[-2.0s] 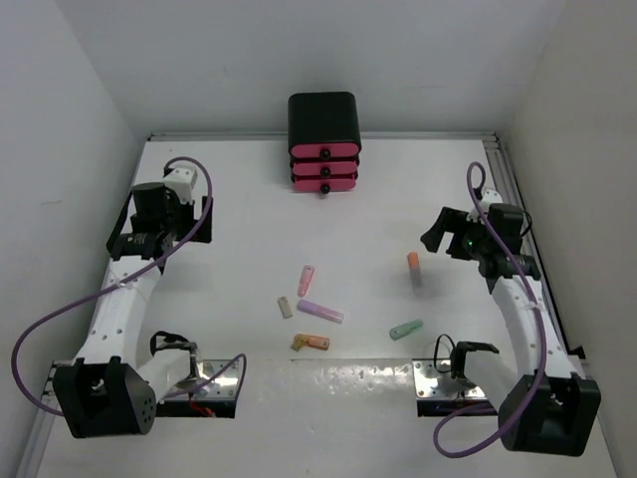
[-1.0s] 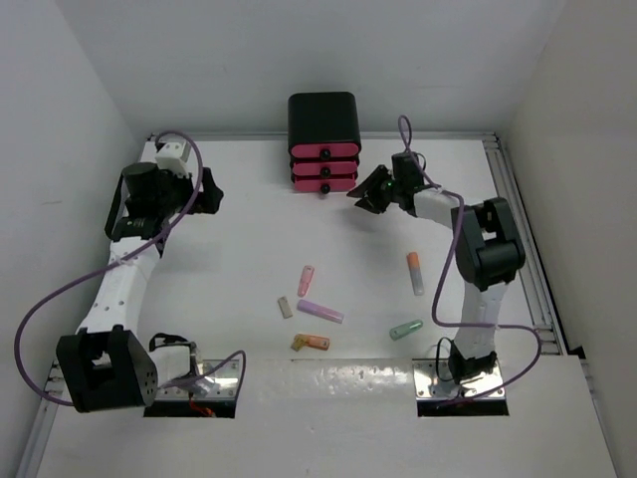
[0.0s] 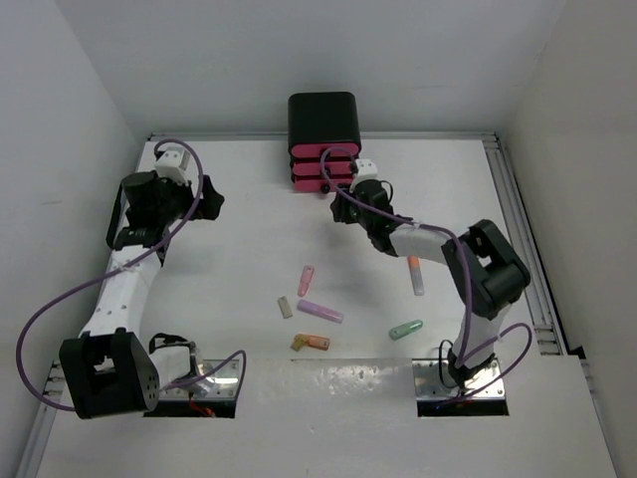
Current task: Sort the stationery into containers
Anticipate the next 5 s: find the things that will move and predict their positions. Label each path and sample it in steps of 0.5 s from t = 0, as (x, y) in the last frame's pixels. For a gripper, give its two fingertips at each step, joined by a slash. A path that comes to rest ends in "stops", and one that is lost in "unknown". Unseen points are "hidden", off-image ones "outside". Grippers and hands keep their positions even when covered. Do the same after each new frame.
right gripper: (331, 203)/(337, 213) (323, 199)/(330, 205) (320, 193)/(327, 196) (320, 191)/(326, 194) (320, 189)/(327, 192) (319, 186)/(327, 189) (315, 184)/(323, 187) (316, 181)/(324, 184) (320, 183)/(328, 187) (325, 195)/(332, 201) (331, 184)/(342, 198)

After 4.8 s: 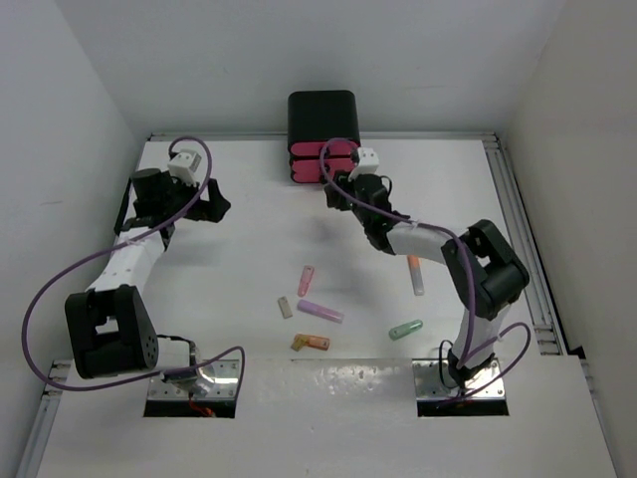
first pink drawer: (324, 146) (324, 146) (324, 146) (324, 146) (324, 147) (323, 153) (322, 161) (323, 165) stops
left gripper: (214, 179)/(230, 208) (214, 177)/(228, 209) (213, 175)/(227, 208) (212, 173)/(226, 207) (212, 173)/(226, 207) (212, 175)/(225, 208) (211, 177)/(225, 210) (222, 195)/(232, 226) (259, 258)/(257, 280) (284, 295)/(274, 312) (291, 303)/(283, 319)
right gripper: (325, 187)/(331, 202) (338, 181)/(355, 193) (333, 170)/(353, 182) (316, 158)/(332, 169) (317, 154)/(328, 161) (317, 162)/(328, 169) (315, 178)/(325, 185) (314, 190)/(335, 204) (354, 241)/(375, 247) (382, 278)/(404, 280) (391, 292)/(414, 295)

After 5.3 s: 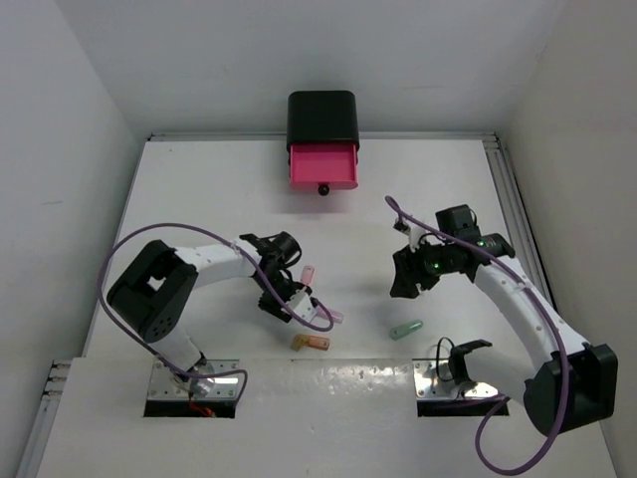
grey eraser: hidden hidden (241, 258) (229, 253) (225, 258) (224, 259) (220, 245) (228, 220) (260, 181) (291, 154) (312, 165)
small yellow eraser: (298, 343) (298, 343) (298, 343) hidden hidden hidden (260, 253) (295, 134) hidden hidden hidden
left gripper: (292, 305)/(287, 320) (270, 285)/(267, 293) (242, 253)/(242, 261) (231, 249)/(230, 257) (227, 254)/(227, 262) (226, 255)/(226, 263) (222, 241)/(222, 249) (230, 215)/(229, 223) (262, 177)/(261, 185) (293, 150)/(291, 159) (314, 153)/(308, 164)
right gripper: (391, 295)/(415, 297) (363, 314)/(391, 317) (319, 333)/(345, 340) (291, 337)/(309, 356) (290, 339)/(301, 352) (291, 333)/(298, 343) (266, 271)/(273, 279) (293, 130)/(298, 139) (305, 143)/(314, 153) (331, 148)/(344, 157) (359, 158)/(373, 166)

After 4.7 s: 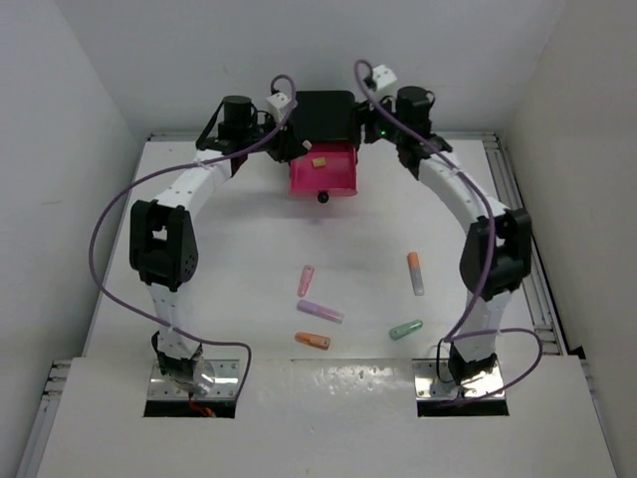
first pink drawer: (323, 169) (323, 169) (323, 169) (323, 169) (323, 169) (324, 167) (326, 157) (327, 146) (326, 140) stops
grey eraser: (303, 151) (320, 174) (325, 183) (325, 186) (325, 186) (326, 184) hidden hidden hidden hidden hidden
left gripper: (305, 147)/(302, 156) (321, 158)/(312, 169) (309, 184)/(304, 194) (297, 205)/(295, 213) (306, 204)/(301, 212) (322, 196)/(316, 204) (331, 178)/(326, 185) (331, 159)/(326, 166) (326, 151)/(321, 158) (314, 168)/(308, 176) (297, 185)/(291, 194)
right gripper: (353, 137)/(366, 142) (363, 172)/(378, 183) (365, 187)/(382, 198) (363, 196)/(382, 205) (361, 202)/(379, 209) (364, 205)/(382, 211) (366, 207)/(384, 213) (366, 208)/(384, 214) (366, 209)/(384, 215) (370, 207)/(388, 214) (372, 199)/(392, 208)

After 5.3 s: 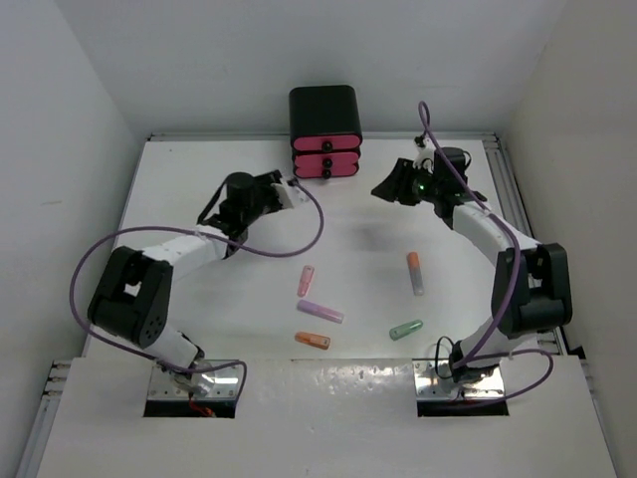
second pink drawer: (326, 158) (326, 158) (326, 158) (326, 158) (326, 158) (326, 158) (326, 158) (326, 160) (326, 163) (326, 172) (327, 176)
left gripper: (287, 193)/(282, 203) (224, 154)/(234, 188) (203, 169)/(235, 201) (186, 163)/(222, 199) (185, 163)/(221, 200) (182, 163)/(219, 199) (183, 164)/(219, 200) (182, 161)/(218, 198) (182, 160)/(218, 196) (181, 165)/(217, 201) (189, 173)/(221, 209)
right gripper: (372, 192)/(394, 202) (342, 184)/(356, 199) (337, 174)/(344, 187) (318, 161)/(324, 176) (319, 168)/(325, 182) (318, 161)/(325, 175) (321, 160)/(325, 171) (322, 161)/(326, 170) (323, 170)/(328, 178) (322, 189)/(326, 197) (318, 205)/(330, 222)

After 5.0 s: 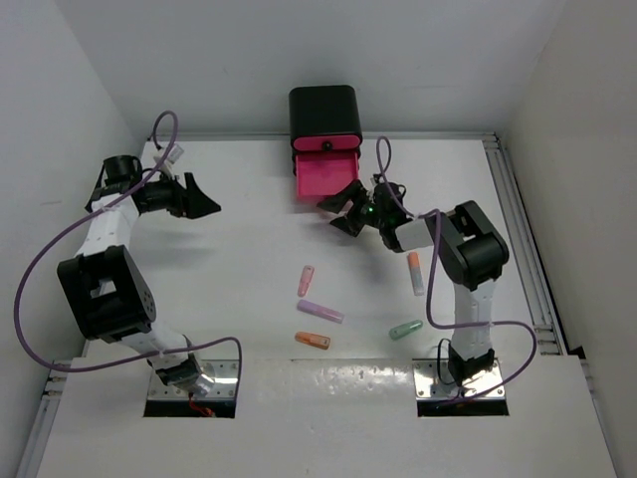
purple highlighter: (320, 312) (320, 312) (320, 312) (320, 312) (320, 312) (323, 286) (329, 199) (326, 173) (328, 175) (332, 186) (332, 186)
orange-capped highlighter: (415, 274) (415, 274) (415, 274) (415, 274) (415, 274) (414, 274) (412, 273) (406, 262) (397, 232) (377, 178) (336, 159)
left gripper: (189, 173)/(221, 209) (262, 241)/(265, 267) (299, 278)/(294, 298) (325, 288)/(316, 305) (326, 299)/(317, 316) (325, 279)/(319, 291) (326, 194)/(323, 204) (325, 170)/(320, 180) (328, 164)/(320, 177) (312, 144)/(304, 164) (229, 126)/(250, 156)
right gripper: (317, 205)/(330, 223) (347, 238)/(367, 243) (396, 260)/(421, 266) (407, 277)/(434, 280) (405, 272)/(432, 275) (407, 272)/(428, 273) (407, 272)/(419, 271) (401, 263)/(412, 263) (393, 234)/(403, 235) (373, 180)/(383, 177) (332, 161)/(339, 155)

